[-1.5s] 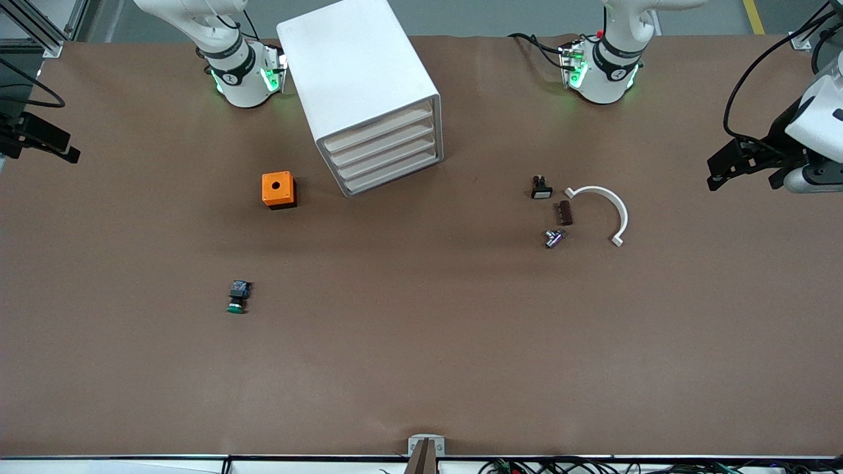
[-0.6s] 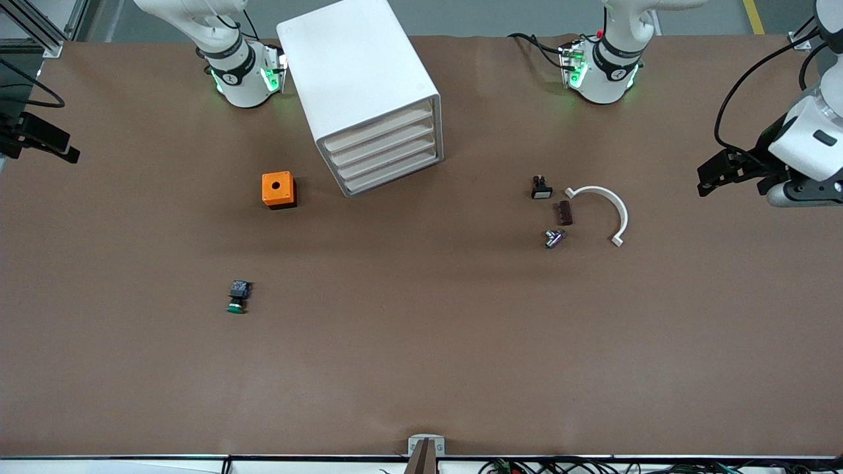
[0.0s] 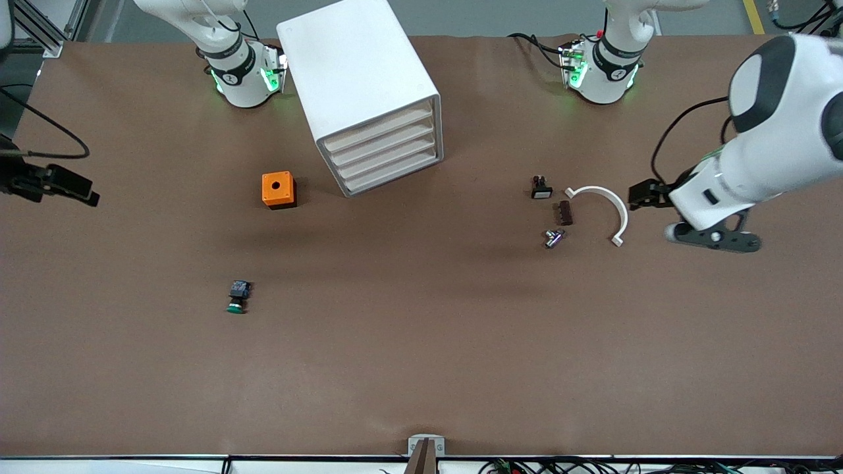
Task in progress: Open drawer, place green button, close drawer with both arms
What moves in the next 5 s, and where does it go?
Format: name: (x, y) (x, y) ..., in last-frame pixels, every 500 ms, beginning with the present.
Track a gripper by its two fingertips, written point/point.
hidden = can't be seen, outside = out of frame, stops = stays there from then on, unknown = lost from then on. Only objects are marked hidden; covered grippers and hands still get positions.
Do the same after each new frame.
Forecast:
robot's left gripper: (633, 206)/(679, 214) (553, 202)/(588, 215) (490, 187)/(513, 205) (449, 185)/(461, 199) (407, 171)/(416, 184) (400, 164)/(407, 178) (394, 158)/(398, 172) (382, 149)/(385, 161) (382, 152)/(384, 158) (382, 155)/(383, 158) (384, 160)/(385, 163)
robot's right gripper: (44, 198)/(96, 201) (97, 237)/(144, 240) (152, 273)/(193, 277) (176, 284)/(214, 291) (196, 292)/(231, 300) (206, 290)/(239, 298) (211, 289)/(244, 298) (222, 288)/(254, 297) (224, 286)/(254, 295) (233, 289)/(247, 293) (229, 287)/(244, 291)

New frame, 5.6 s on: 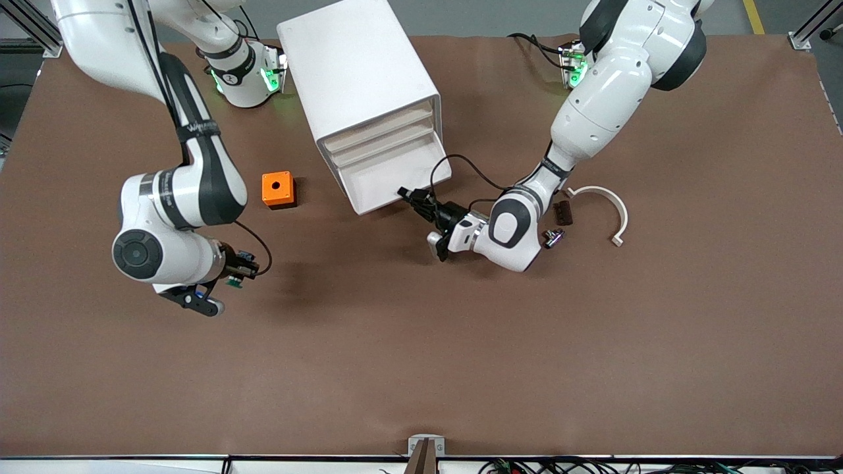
green push button: (238, 270) hidden hidden hidden (398, 188) stops
white drawer: (382, 155) (392, 172) (394, 177) stops
robot's left gripper: (397, 190)/(398, 193) (409, 208)/(410, 210) (412, 209)/(413, 212) (417, 210)/(422, 217) (434, 222)/(450, 232) (458, 237)/(478, 247) (483, 255)/(510, 261) (503, 263)/(537, 272) (496, 269)/(533, 263) (460, 268)/(495, 255) (426, 261)/(459, 247)
robot's right gripper: (237, 258)/(252, 265) (292, 220)/(306, 230) (347, 193)/(359, 206) (380, 184)/(390, 197) (398, 177)/(408, 189) (404, 175)/(413, 187) (405, 181)/(414, 193) (399, 173)/(416, 196) (355, 164)/(378, 199) (254, 169)/(290, 196) (147, 173)/(192, 189)

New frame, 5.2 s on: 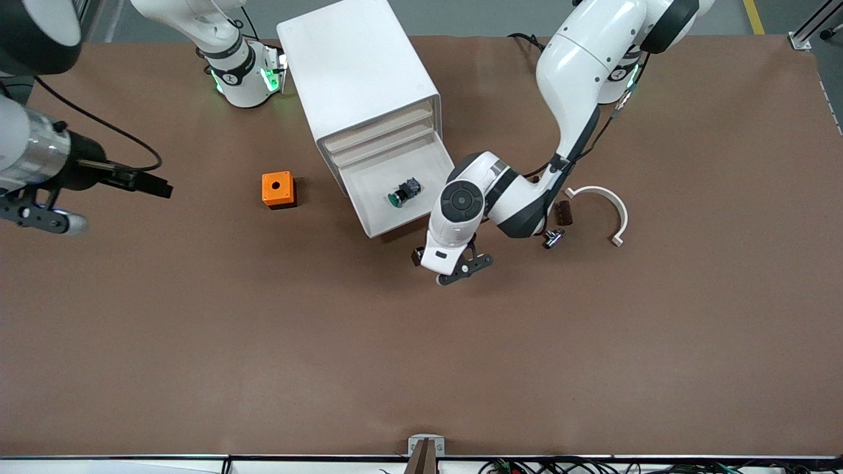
white drawer: (394, 179) (388, 168) (383, 157) (377, 146) (375, 143) stops
robot's left gripper: (423, 260)/(455, 246) (401, 240)/(432, 226) (385, 224)/(416, 210) (372, 205)/(403, 192) (363, 190)/(393, 177) (358, 182)/(388, 169) (368, 207)/(399, 195) (431, 248)/(469, 243) (514, 267)/(555, 269) (599, 272)/(645, 276) (675, 247)/(728, 247)
robot's right gripper: (125, 179)/(170, 191) (73, 191)/(120, 197) (54, 192)/(105, 197) (47, 191)/(99, 196) (45, 190)/(98, 196) (44, 190)/(97, 196) (43, 190)/(96, 196) (42, 190)/(95, 196) (41, 190)/(94, 196) (41, 190)/(94, 196) (33, 190)/(87, 196)

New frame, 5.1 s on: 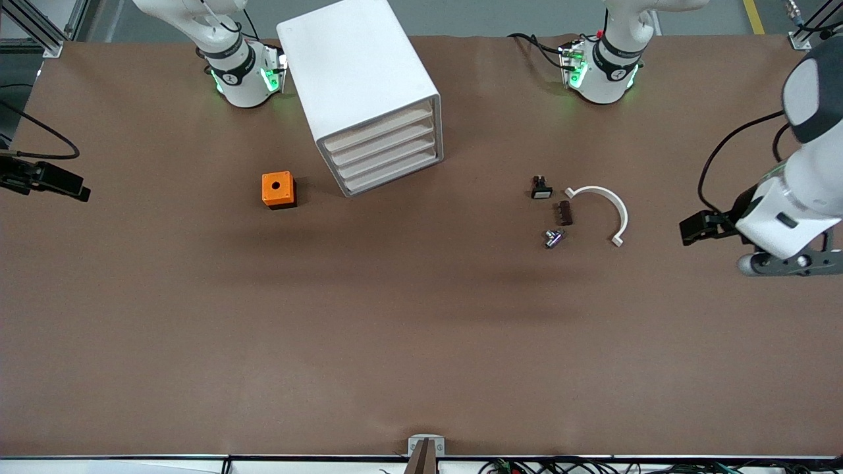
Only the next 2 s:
robot's left gripper: (685, 242)/(738, 240) (725, 212)/(779, 207) (719, 196)/(773, 192) (704, 193)/(758, 190) (699, 193)/(753, 191)

